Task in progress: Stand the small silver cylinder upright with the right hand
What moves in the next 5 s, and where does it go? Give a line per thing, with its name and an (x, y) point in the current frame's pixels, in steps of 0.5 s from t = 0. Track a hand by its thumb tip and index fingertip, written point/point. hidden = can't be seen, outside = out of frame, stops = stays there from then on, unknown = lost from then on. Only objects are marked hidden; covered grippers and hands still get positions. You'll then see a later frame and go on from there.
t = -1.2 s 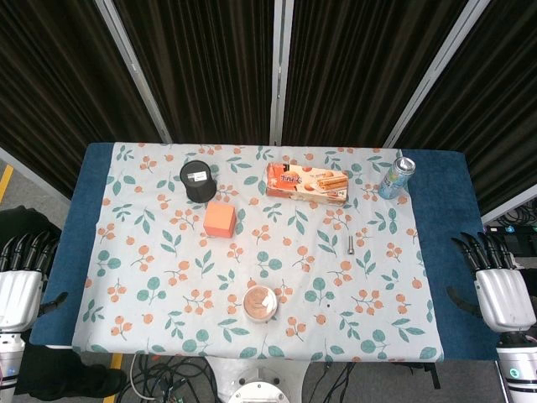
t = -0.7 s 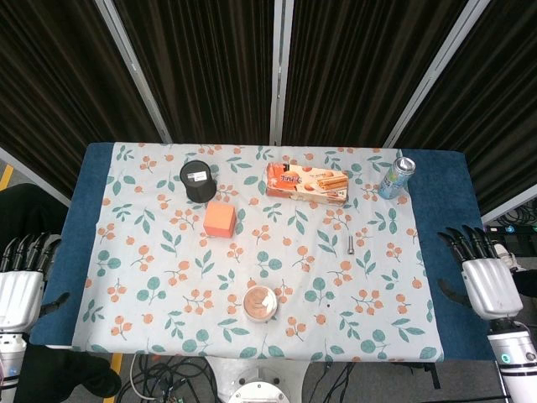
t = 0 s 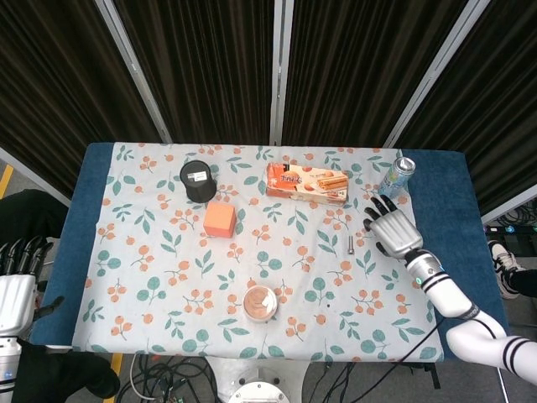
small silver cylinder: (351, 244) (351, 244) (351, 246) (353, 248) (356, 249) (357, 243) hidden hidden hidden hidden (348, 233)
right robot hand: (377, 244)/(365, 223) (357, 242)/(344, 224) (354, 243)/(342, 228) (356, 245)/(346, 232) (358, 247)/(348, 235) (359, 240)/(348, 228) (352, 232)/(341, 222) (346, 232)/(336, 223) (347, 234)/(336, 225) (349, 239)/(335, 213) (414, 256)/(411, 211)

